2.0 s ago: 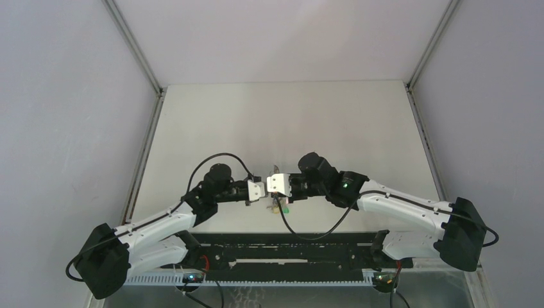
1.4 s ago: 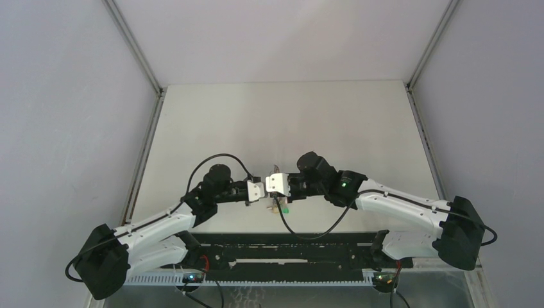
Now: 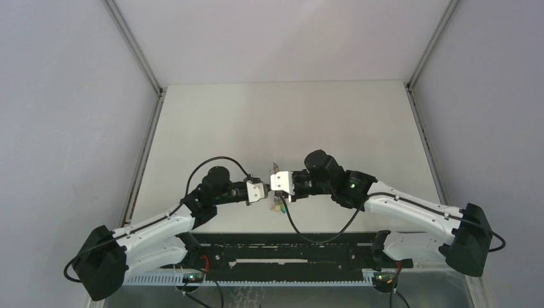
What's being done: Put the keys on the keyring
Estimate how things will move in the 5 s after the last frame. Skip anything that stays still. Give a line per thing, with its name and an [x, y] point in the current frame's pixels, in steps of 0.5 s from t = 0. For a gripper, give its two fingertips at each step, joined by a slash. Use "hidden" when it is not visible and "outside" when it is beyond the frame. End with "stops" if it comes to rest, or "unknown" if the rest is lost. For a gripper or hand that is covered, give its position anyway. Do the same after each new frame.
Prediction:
large keyring with tagged keys: [277, 185] [277, 185] [278, 185] [275, 183] [261, 173] [246, 162] stops
key with black tag: hidden hidden [277, 185] [277, 185] [277, 185] [277, 185] [277, 185] [277, 185] [280, 185] [300, 185] [317, 185]
robot's left gripper: [276, 188]/[276, 188] [276, 187]/[276, 187] [277, 187]/[277, 187] [276, 186]/[276, 186] [259, 170]/[259, 170] [246, 161]/[246, 161] stops
robot's right gripper: [280, 187]/[279, 183] [288, 187]/[288, 182] [283, 187]/[283, 184] [289, 186]/[289, 182] [291, 184]/[294, 177] [281, 180]/[283, 176] [279, 182]/[281, 179] [278, 182]/[280, 180] [279, 182]/[279, 182] [293, 173]/[293, 173] [319, 179]/[319, 179]

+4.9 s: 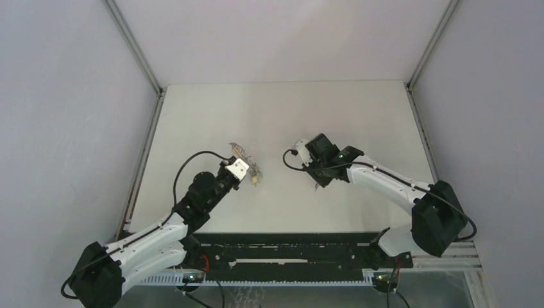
key with black tag: [317, 185] hidden hidden [303, 181] [303, 181] [303, 180] [303, 180] [302, 179] [302, 178] [298, 178] [296, 179]
robot's right gripper: [319, 180]/[319, 179] [312, 178]/[313, 178] [300, 175]/[300, 175] [295, 176]/[297, 173] [303, 181]/[305, 178] [302, 170]/[304, 168] [300, 176]/[303, 174] [301, 175]/[304, 174] [300, 174]/[303, 173] [297, 174]/[299, 173] [293, 175]/[293, 175]

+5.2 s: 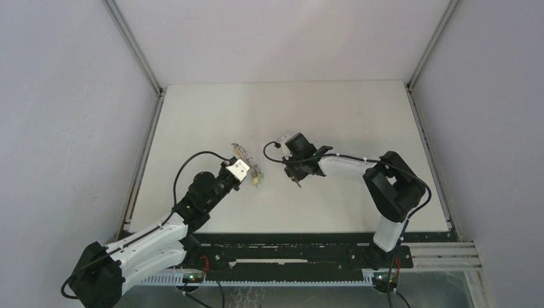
key with black tag: [296, 180] hidden hidden [305, 196] [300, 185] [300, 185] [300, 185] [303, 185] [310, 183] stops
robot's right gripper: [296, 174]/[296, 174] [311, 173]/[311, 173] [317, 188]/[317, 188] [307, 188]/[307, 188] [299, 177]/[299, 177] [297, 177]/[301, 174] [293, 175]/[297, 171] [297, 178]/[301, 174] [308, 179]/[309, 179] [307, 180]/[309, 180] [304, 180]/[308, 177]

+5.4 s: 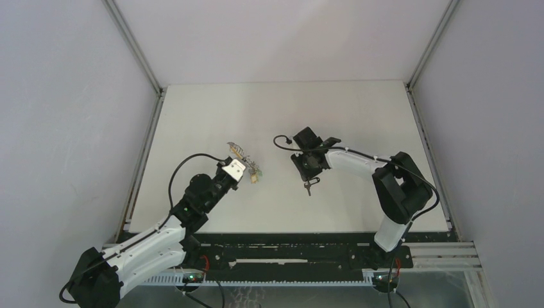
large keyring with tagged keys: [244, 160] [244, 160] [244, 160] [244, 160] [246, 161] [256, 171] [266, 180] [271, 186] stops
key with black tag: [311, 185] [311, 185] [311, 185] [311, 184] [308, 183] [301, 177] [293, 175] [285, 181] [280, 186] hidden hidden
robot's left gripper: [245, 160]/[245, 160] [245, 160]/[245, 160] [245, 159]/[245, 159] [245, 159]/[245, 159] [246, 160]/[246, 160] [254, 167]/[254, 167] [267, 182]/[267, 182] [270, 188]/[270, 188] stops
robot's right gripper: [304, 179]/[308, 177] [306, 182]/[309, 180] [309, 183]/[310, 182] [309, 182]/[310, 182] [308, 180]/[308, 180] [299, 173]/[299, 173] [292, 172]/[292, 172] [285, 182]/[285, 181] [282, 188]/[282, 188] [279, 192]/[279, 191] [278, 187]/[278, 187]

